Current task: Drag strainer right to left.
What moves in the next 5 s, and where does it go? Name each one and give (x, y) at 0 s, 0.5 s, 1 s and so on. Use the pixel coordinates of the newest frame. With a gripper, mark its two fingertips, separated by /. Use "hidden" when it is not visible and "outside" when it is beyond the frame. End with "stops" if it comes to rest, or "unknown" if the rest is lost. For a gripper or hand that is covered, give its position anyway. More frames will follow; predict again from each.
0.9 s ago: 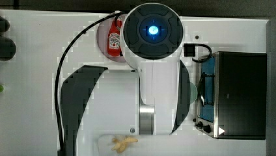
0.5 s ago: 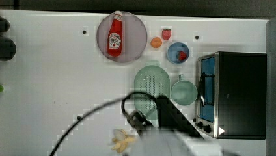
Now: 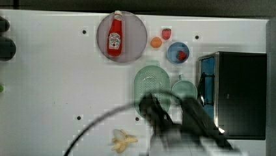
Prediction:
green oval strainer: (152, 92) (152, 92) (152, 92) (150, 93) (140, 95) (127, 96) (107, 97) (96, 97) (84, 94) (74, 97) (63, 97)
gripper: (176, 132)/(153, 103) (152, 105)/(142, 86) (146, 106)/(142, 87) (140, 98)/(138, 81) (132, 107)/(131, 90) (115, 107)/(114, 90) (97, 105)/(96, 89) (85, 106)/(85, 88) (71, 102)/(71, 85) (62, 105)/(63, 87) (53, 103)/(54, 86)

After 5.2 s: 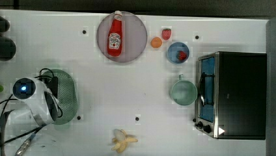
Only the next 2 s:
gripper: (47, 104)/(48, 87) (53, 112)/(51, 95) (70, 85)/(58, 65) (165, 72)/(145, 45) (231, 99)/(213, 70)

